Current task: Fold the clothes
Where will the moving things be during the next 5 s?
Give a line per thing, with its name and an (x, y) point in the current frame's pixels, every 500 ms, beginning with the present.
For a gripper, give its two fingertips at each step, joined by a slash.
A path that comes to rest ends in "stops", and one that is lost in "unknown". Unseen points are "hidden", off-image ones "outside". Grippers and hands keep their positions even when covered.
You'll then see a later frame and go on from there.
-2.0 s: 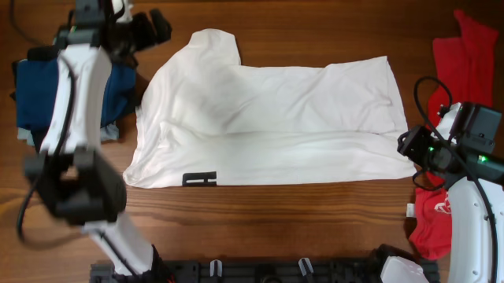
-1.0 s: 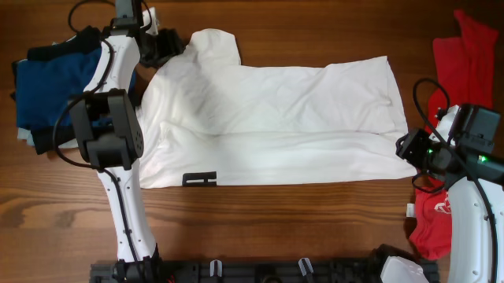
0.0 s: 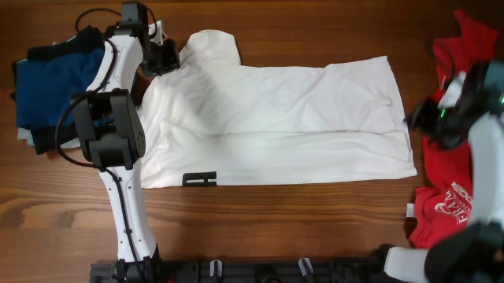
robot's left gripper: (176, 65)/(176, 65) (176, 66)/(176, 66) (175, 67)/(175, 67) (175, 67)/(175, 67) (175, 68)/(175, 68) (167, 60)/(167, 60) (141, 80)/(141, 80) (149, 76)/(162, 71) (163, 70)/(179, 64) (183, 78)/(196, 73) (190, 78)/(190, 78)
robot's right gripper: (407, 115)/(425, 125) (384, 55)/(407, 60) (371, 55)/(395, 60) (377, 59)/(391, 61) (385, 63)/(385, 63) (407, 61)/(407, 61) (420, 82)/(421, 82) (411, 87)/(411, 87) stops

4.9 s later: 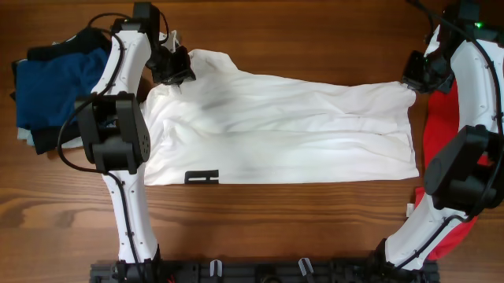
robot's left gripper: (188, 79)/(191, 78) (179, 72)/(179, 72) (135, 83)/(135, 83) (155, 76)/(155, 76) (167, 83)/(167, 83) (163, 88)/(178, 83) (177, 93)/(190, 89) (177, 95)/(192, 90) (171, 94)/(183, 90) (180, 93)/(180, 93) (172, 87)/(172, 87)

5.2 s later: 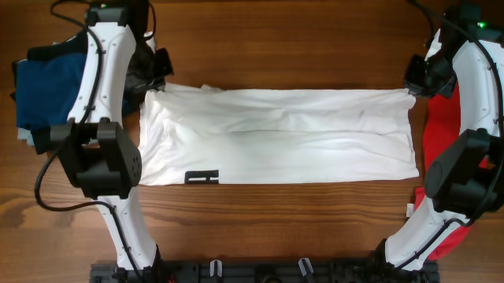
white T-shirt with black lettering: (272, 135) (274, 144) (272, 149) (272, 150) (272, 150) (272, 150) (272, 150) (272, 150) (272, 150) (278, 148) (286, 145)
robot's left gripper: (160, 94)/(160, 94) (147, 111)/(147, 111) (151, 147)/(151, 147) (151, 151)/(153, 150) (148, 158)/(157, 156) (156, 119)/(163, 116) (173, 146)/(182, 144) (174, 156)/(183, 153) (173, 150)/(182, 147) stops
robot's right gripper: (411, 93)/(412, 93) (412, 105)/(412, 105) (416, 125)/(417, 125) (421, 134)/(424, 135) (420, 133)/(428, 136) (409, 126)/(417, 129) (414, 120)/(433, 132) (403, 137)/(426, 150) (399, 147)/(418, 158) (400, 152)/(400, 153) (423, 127)/(423, 128)

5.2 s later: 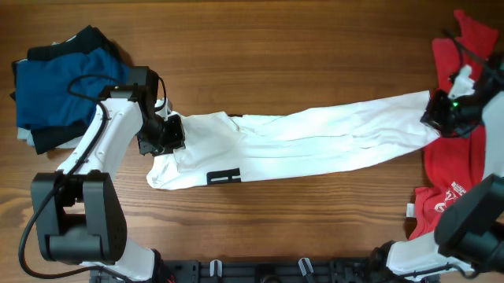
white T-shirt with black lettering: (289, 144) (258, 147) (252, 148) (252, 148) (252, 147) (252, 147) (252, 147) (236, 145) (211, 141) (231, 142) (251, 143)
robot's left gripper: (173, 149)/(182, 146) (172, 149)/(183, 146) (172, 149)/(183, 146) (172, 150)/(184, 146) (163, 148)/(190, 139) (158, 151)/(187, 141) (154, 152)/(183, 143) (174, 145)/(174, 145) (132, 128)/(133, 128) (198, 113)/(198, 113) (264, 125)/(264, 125)
robot's right gripper: (420, 119)/(421, 119) (322, 116)/(323, 116) (289, 138)/(290, 138) (284, 137)/(290, 136) (299, 123)/(306, 122) (311, 119)/(318, 119) (312, 120)/(320, 120) (314, 120)/(321, 120) (349, 114)/(356, 115) (363, 115)/(370, 116) (364, 118)/(371, 119)

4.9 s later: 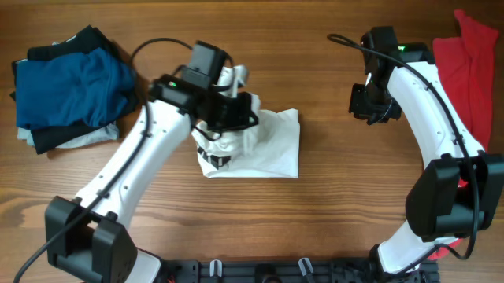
robot's left gripper: (258, 122)/(258, 122) (279, 128)/(283, 128) (249, 115)/(274, 110) (180, 118)/(204, 107) (189, 130)/(212, 121) (194, 133)/(218, 125) stops
robot's right gripper: (364, 118)/(371, 119) (364, 120)/(371, 121) (353, 121)/(361, 122) (289, 122)/(296, 121) (251, 132)/(260, 130) (244, 142)/(254, 140) (234, 145)/(244, 145) (239, 143)/(240, 143) (239, 146)/(243, 146) (267, 142)/(268, 142) (284, 133)/(284, 133)

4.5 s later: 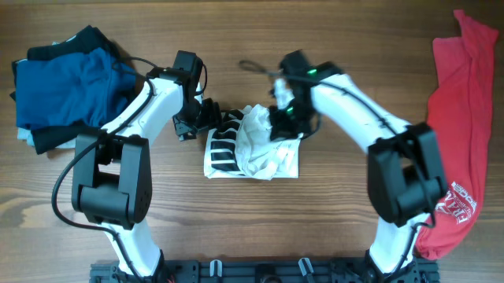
white T-shirt with black lettering: (254, 143) (254, 143) (254, 143) (259, 143) (270, 142) (281, 142) (292, 140) (299, 138) (301, 135) (303, 130) (305, 127)
robot's left gripper: (195, 134)/(219, 126) (195, 135)/(219, 127) (195, 135)/(219, 127) (195, 135)/(219, 127) (195, 135)/(219, 127) (195, 135)/(219, 127) (195, 136)/(219, 128) (218, 115)/(243, 112) (248, 111)/(272, 114) (245, 140)/(260, 141) (243, 147)/(255, 149)
robot's right gripper: (272, 139)/(272, 139) (282, 134)/(282, 134) (258, 140)/(268, 139) (244, 148)/(256, 146) (242, 149)/(244, 149) (284, 131)/(284, 131) (307, 142)/(308, 142) (319, 132)/(320, 132) (319, 129)/(320, 129) (322, 117)/(323, 117) (324, 110)/(329, 110)

